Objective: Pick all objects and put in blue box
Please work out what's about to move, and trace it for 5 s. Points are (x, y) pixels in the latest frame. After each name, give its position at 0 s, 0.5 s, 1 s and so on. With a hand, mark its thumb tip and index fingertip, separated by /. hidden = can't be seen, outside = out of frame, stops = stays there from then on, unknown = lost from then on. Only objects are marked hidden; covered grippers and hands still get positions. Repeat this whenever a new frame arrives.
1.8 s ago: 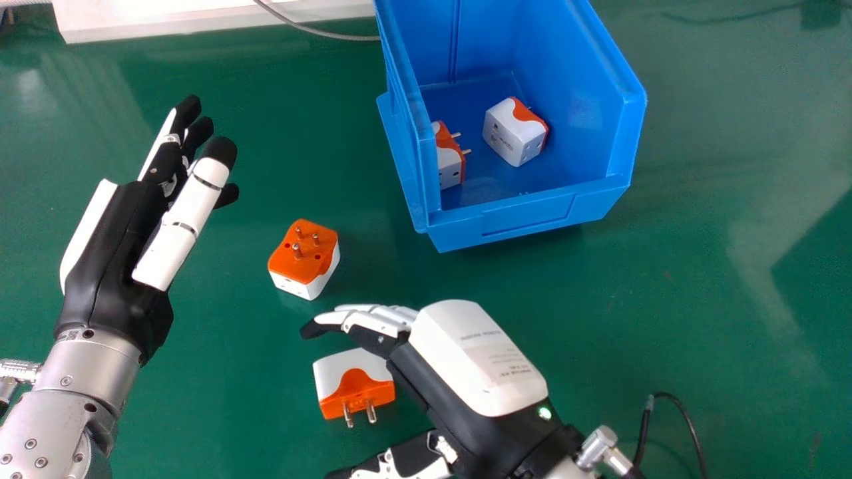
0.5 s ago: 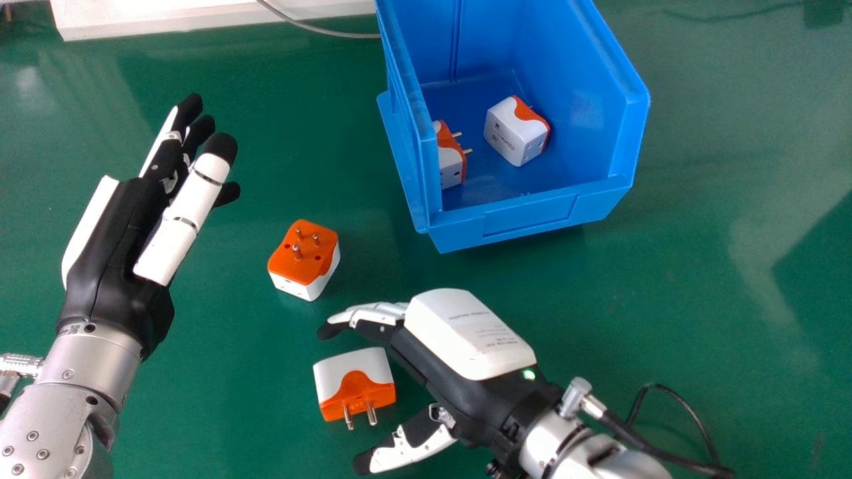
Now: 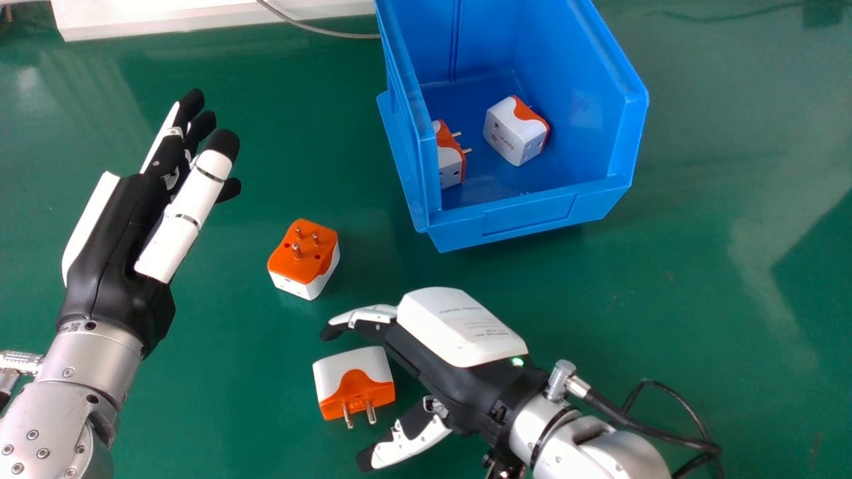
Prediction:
left robot hand: (226, 137)/(196, 96) (229, 137)/(198, 96) (233, 134)/(201, 93) (234, 128)/(204, 89) (234, 125)/(203, 86) (233, 120)/(203, 81) (236, 108)/(205, 68) (237, 97)/(204, 57) (236, 98)/(203, 58) (236, 99)/(202, 58) (239, 106)/(206, 64)
right robot hand: (363, 459)/(326, 333) (353, 446)/(317, 326) (355, 440)/(315, 326) (363, 448)/(321, 338) (358, 442)/(321, 336) (355, 433)/(323, 336) (359, 411)/(333, 346) (355, 406)/(330, 349) (353, 407)/(332, 349) (355, 412)/(337, 354) (358, 425)/(334, 346)

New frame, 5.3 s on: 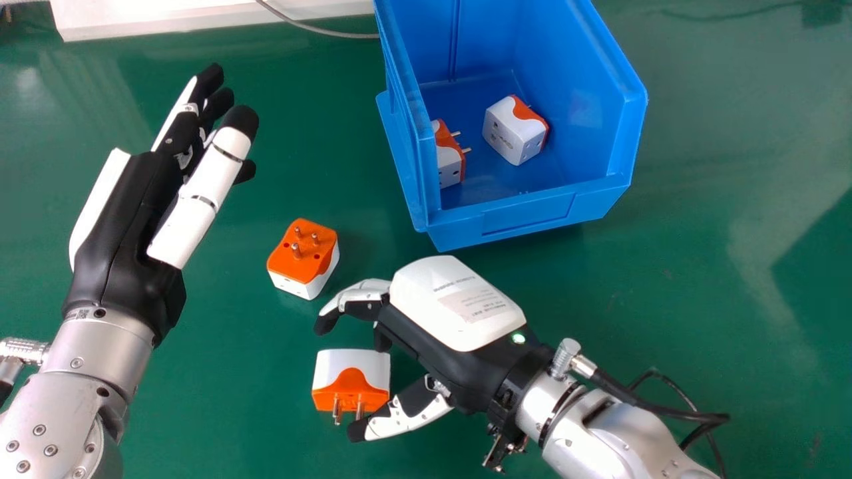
left robot hand: (245, 114)/(214, 71) (233, 136)/(203, 96) (199, 158)/(169, 118) (174, 173)/(141, 131) (166, 177)/(131, 136) (165, 173)/(129, 133) (166, 170)/(130, 131) (168, 168)/(133, 129) (157, 159)/(121, 117) (158, 152)/(120, 107) (159, 153)/(122, 109)
right robot hand: (355, 432)/(322, 326) (359, 440)/(324, 317) (363, 432)/(335, 310) (361, 417)/(336, 303) (352, 421)/(327, 312) (342, 432)/(317, 326) (344, 436)/(309, 337) (353, 435)/(302, 347) (350, 432)/(307, 350) (357, 441)/(314, 358) (362, 442)/(320, 361)

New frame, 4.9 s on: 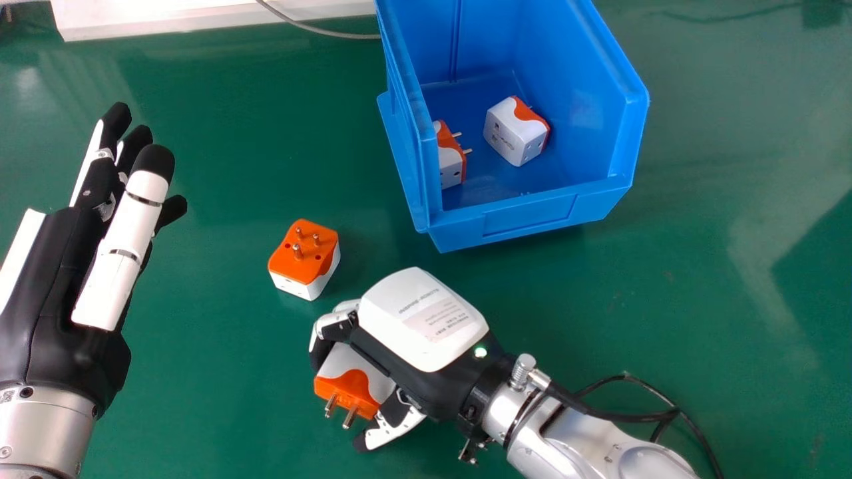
orange and white plug adapter: (355, 382) (365, 375) (365, 346) (391, 327) (460, 268) (514, 197) (540, 134) (541, 105) (527, 97) (513, 89) (509, 117)
left robot hand: (158, 153)/(121, 109) (164, 152)/(128, 106) (168, 149)/(133, 105) (173, 152)/(140, 111) (181, 155)/(148, 115) (186, 161)/(153, 120) (188, 168)/(154, 126) (189, 177)/(155, 135) (188, 188)/(155, 145) (188, 198)/(156, 156) (190, 196)/(159, 152)
right robot hand: (361, 443)/(317, 362) (367, 439)/(330, 355) (354, 415)/(329, 315) (372, 398)/(359, 290) (432, 336)/(431, 224) (483, 260)/(487, 153) (509, 195)/(515, 95) (513, 163)/(518, 69) (504, 153)/(505, 65) (494, 144)/(491, 61) (498, 144)/(498, 57)

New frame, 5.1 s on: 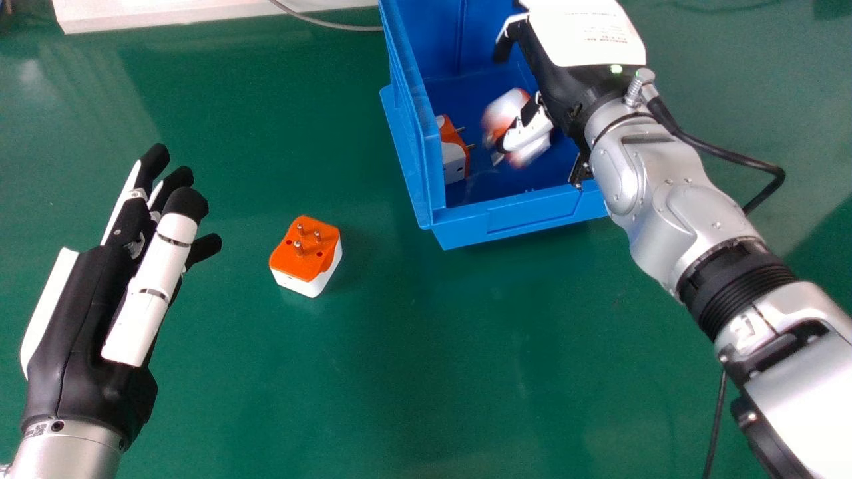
orange and white plug adapter: (509, 122) (497, 176) (495, 176) (495, 176) (495, 176) (495, 176) (495, 176) (495, 176) (495, 176) (490, 170) (487, 168)
left robot hand: (190, 196)/(160, 152) (193, 200)/(162, 157) (189, 213)/(157, 168) (192, 214)/(159, 168) (208, 198)/(175, 150) (213, 199)/(179, 151) (200, 210)/(164, 164) (181, 220)/(141, 176) (172, 225)/(132, 182) (174, 226)/(136, 184) (186, 226)/(148, 181)
right robot hand: (499, 144)/(499, 56) (489, 141)/(511, 14) (469, 135)/(512, 0) (460, 175)/(518, 28) (448, 267)/(521, 99) (416, 334)/(485, 164) (365, 353)/(401, 199) (310, 352)/(303, 218) (307, 311)/(284, 178) (311, 298)/(290, 156) (328, 323)/(282, 188)

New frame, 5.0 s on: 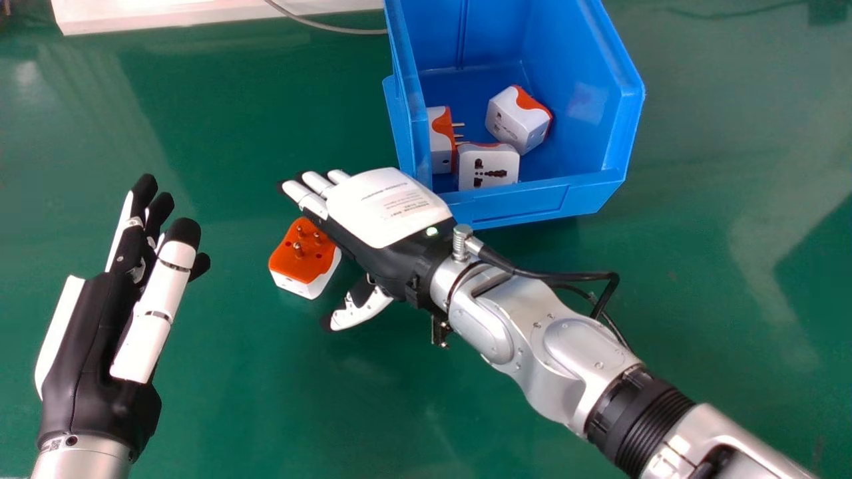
left robot hand: (186, 226)/(148, 181) (198, 222)/(159, 178) (209, 220)/(169, 176) (211, 223)/(169, 181) (205, 225)/(164, 189) (210, 229)/(169, 194) (218, 233)/(177, 198) (226, 236)/(180, 200) stops
right robot hand: (328, 323)/(282, 188) (315, 337)/(259, 201) (313, 333)/(233, 213) (332, 313)/(235, 222) (349, 311)/(249, 231) (360, 310)/(261, 237) (365, 309)/(266, 238) (362, 307)/(263, 235) (359, 306)/(261, 235) (346, 297)/(255, 222) (333, 288)/(251, 211)

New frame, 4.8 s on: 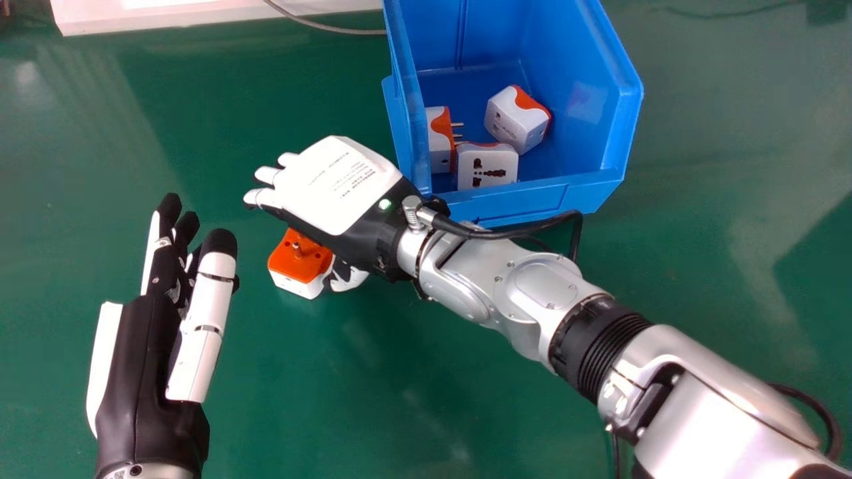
orange and white plug adapter: (304, 258) (304, 258) (304, 258) (304, 258) (304, 259) (306, 260) (312, 266) (330, 280) (347, 294) (342, 298) (335, 301)
left robot hand: (222, 237)/(172, 200) (232, 242)/(182, 204) (241, 247)/(193, 209) (253, 251)/(205, 213) (249, 254)/(201, 215) (245, 256)/(198, 218) (245, 260)/(199, 224) (246, 262)/(200, 225) (246, 263)/(201, 226) (244, 262)/(200, 224) (244, 257)/(200, 220)
right robot hand: (329, 283)/(248, 204) (340, 294)/(255, 223) (351, 304)/(263, 242) (359, 313)/(269, 257) (359, 313)/(270, 257) (360, 315)/(272, 257) (361, 318)/(282, 261) (365, 322)/(301, 270) (369, 326)/(321, 279) (365, 330)/(315, 282) (358, 334)/(305, 285)

